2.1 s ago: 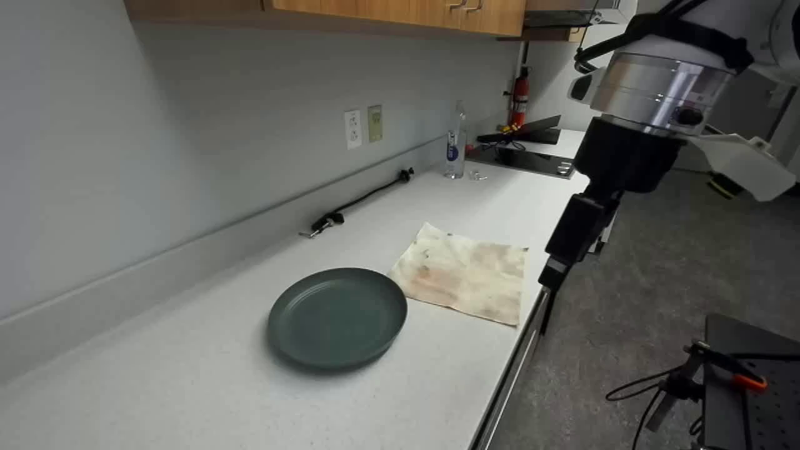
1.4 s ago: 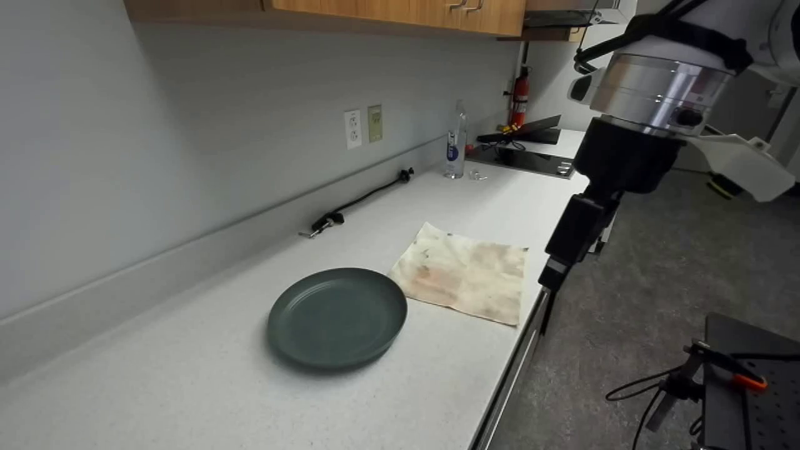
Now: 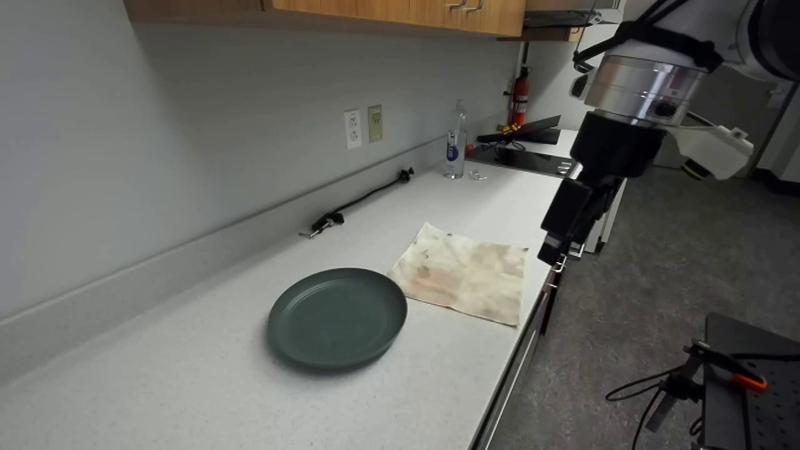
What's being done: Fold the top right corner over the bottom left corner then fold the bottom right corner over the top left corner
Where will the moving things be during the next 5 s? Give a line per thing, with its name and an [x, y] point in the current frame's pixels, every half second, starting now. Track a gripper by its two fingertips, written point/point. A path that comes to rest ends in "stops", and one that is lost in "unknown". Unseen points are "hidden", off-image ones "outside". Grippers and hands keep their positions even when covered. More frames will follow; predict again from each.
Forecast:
gripper: [574, 239]/[547, 258] [576, 221]/[547, 236] [575, 221]/[546, 235] [553, 209]/[522, 220] [512, 206]/[480, 213] [475, 209]/[443, 212] [474, 210]/[442, 213] [471, 214]/[438, 213] [451, 221]/[419, 214] [444, 227]/[415, 218] [437, 233]/[409, 222]

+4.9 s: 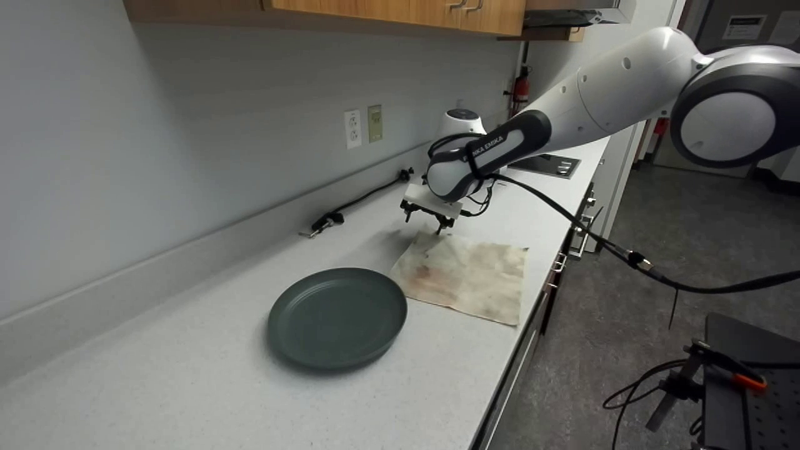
stained cream cloth: [462, 274] [457, 270] [455, 268] [450, 263] [443, 255] [441, 253] [443, 258] [448, 263] [454, 268] stops
gripper: [438, 232]/[410, 221] [431, 231]/[412, 224] [422, 227]/[419, 226] [418, 211]/[418, 211] [410, 189]/[409, 189] [426, 184]/[426, 184] [448, 203]/[448, 203] [464, 232]/[463, 232] [485, 246]/[484, 246] [494, 256]/[494, 256] [507, 263]/[494, 264]

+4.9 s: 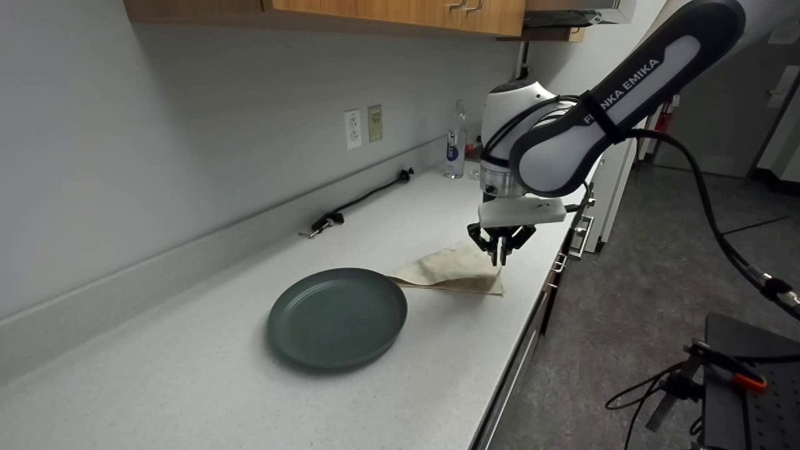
stained cream cloth: [456, 269] [459, 268] [459, 267] [459, 267] [459, 267] [459, 267] [459, 267] [459, 267] [459, 267] [463, 260] [466, 252]
gripper: [502, 262]/[495, 262] [514, 256]/[484, 258] [514, 225]/[477, 222] [512, 211]/[478, 205] [511, 212]/[479, 205] [512, 217]/[480, 210] [509, 222]/[477, 213] [507, 227]/[477, 219] [497, 233]/[475, 228] [489, 230]/[484, 229] [493, 219]/[492, 218]

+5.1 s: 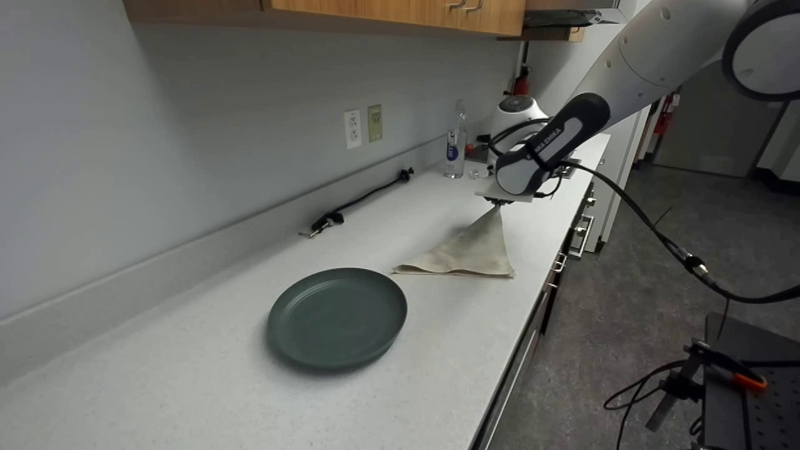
stained cream cloth: [468, 250] [480, 236] [478, 239] [474, 241] [471, 244] stops
gripper: [498, 209]/[497, 209] [505, 186]/[504, 186] [473, 196]/[472, 196] [451, 205]/[450, 205] [443, 221]/[442, 221] [435, 227]/[434, 227] [431, 232]/[430, 231] [430, 236]/[425, 235] [441, 238]/[416, 234] [451, 229]/[417, 225] [470, 212]/[437, 217]

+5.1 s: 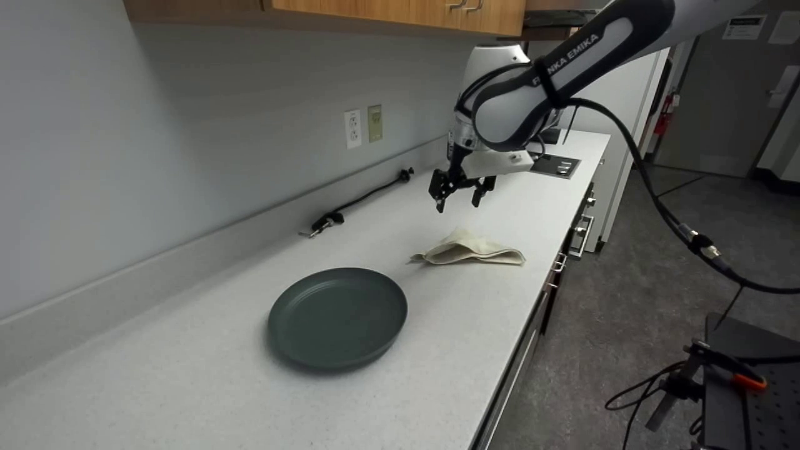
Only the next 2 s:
gripper: [474, 204]/[442, 210] [489, 177]/[458, 185] [494, 162]/[463, 169] stops

